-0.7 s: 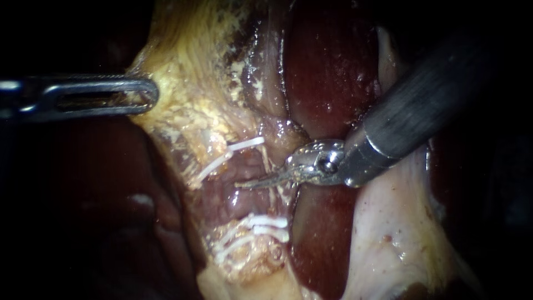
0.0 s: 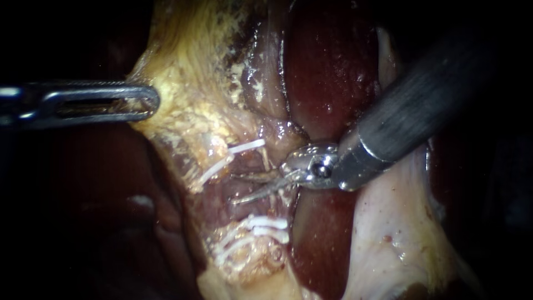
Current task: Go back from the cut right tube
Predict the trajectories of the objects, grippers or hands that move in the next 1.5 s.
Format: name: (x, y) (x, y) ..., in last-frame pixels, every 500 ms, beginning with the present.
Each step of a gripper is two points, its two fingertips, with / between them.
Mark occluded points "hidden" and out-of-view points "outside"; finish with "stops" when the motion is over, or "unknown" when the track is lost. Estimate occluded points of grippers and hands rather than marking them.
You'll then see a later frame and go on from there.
yellowish gallbladder: (209, 80) (209, 82) (209, 83) (222, 83)
left gripper: (154, 92)/(160, 102) (153, 94)/(159, 104) (153, 96)/(158, 107) (179, 107)/(185, 117)
right gripper: (232, 176)/(232, 203) (234, 178)/(237, 208) (279, 167)/(290, 209) (306, 151)/(318, 197)

